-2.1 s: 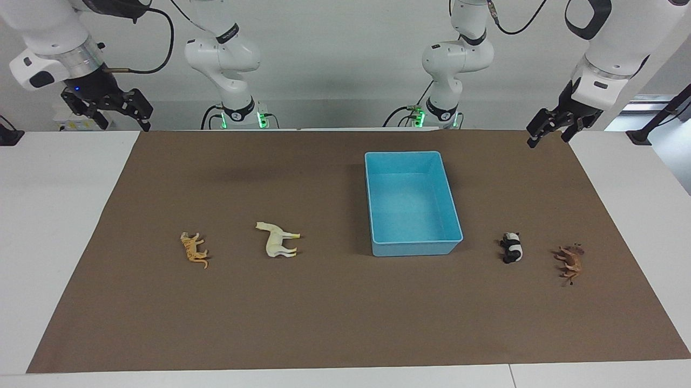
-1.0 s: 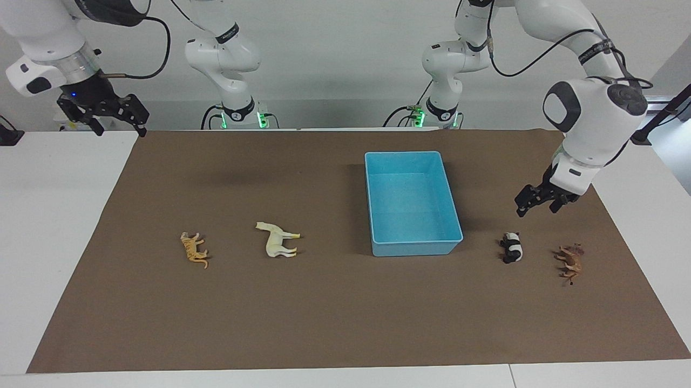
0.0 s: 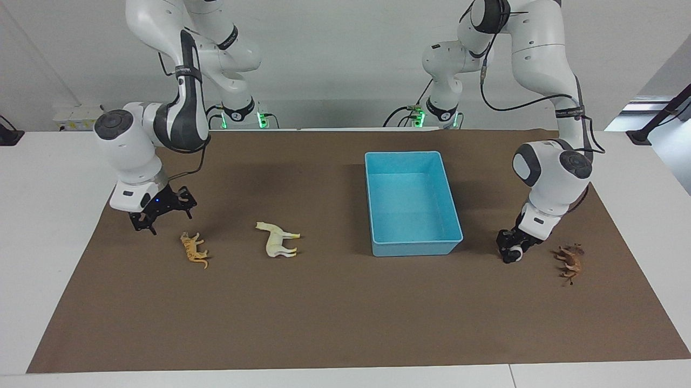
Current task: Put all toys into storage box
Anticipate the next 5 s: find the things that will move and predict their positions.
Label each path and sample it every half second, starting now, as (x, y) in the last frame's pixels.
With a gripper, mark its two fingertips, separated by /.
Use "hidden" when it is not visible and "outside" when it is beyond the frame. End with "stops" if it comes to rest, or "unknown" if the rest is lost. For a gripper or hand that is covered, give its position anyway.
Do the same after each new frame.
orange toy tiger: (193, 249) (193, 249) (193, 249) (193, 249) (200, 248) (202, 247) (293, 214) (392, 179) (410, 217) (413, 225) (413, 225)
toy panda: (512, 248) (514, 240) (492, 226) (432, 222) stops
robot's left gripper: (503, 253)/(524, 250) (508, 251)/(524, 249) (470, 218)/(485, 212) (424, 211)/(442, 203) (463, 214)/(492, 205) (557, 205)/(589, 203) (565, 229)/(597, 229) (572, 246)/(605, 247) (568, 253)/(601, 254) (569, 260)/(600, 261) (567, 265)/(586, 265)
robot's right gripper: (155, 233)/(188, 218) (170, 246)/(200, 230) (179, 253)/(208, 237) (182, 254)/(211, 238) (194, 253)/(204, 247) (195, 247)/(206, 242) (268, 198)/(281, 194) (386, 182)/(398, 180) (405, 203)/(422, 204) (363, 192)/(397, 198) (274, 230)/(307, 237)

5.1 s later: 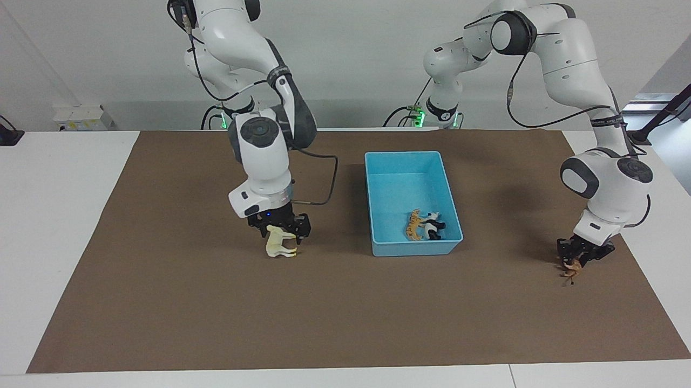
cream toy llama: (276, 240) (276, 240) (277, 241) (277, 239) (276, 230) (303, 213) (365, 186) (425, 186) (427, 221) stops
brown toy lion: (571, 262) (572, 259) (552, 244) (500, 226) (447, 221) (417, 218) stops
robot's left gripper: (568, 265)/(583, 265) (568, 264)/(578, 264) (550, 243)/(561, 241) (445, 218)/(455, 214) (423, 212)/(445, 204) (469, 216)/(498, 207) (532, 174)/(565, 167) (524, 154)/(557, 148) (525, 145)/(557, 138) (528, 140)/(560, 133) (527, 140)/(560, 133)
robot's right gripper: (265, 237)/(297, 243) (257, 241)/(287, 244) (257, 245)/(286, 248) (266, 251)/(284, 253) (267, 246)/(282, 248) (278, 210)/(296, 211) (389, 188)/(407, 186) (417, 201)/(436, 198) (401, 190)/(432, 193) (285, 197)/(318, 203) (150, 228)/(191, 224)

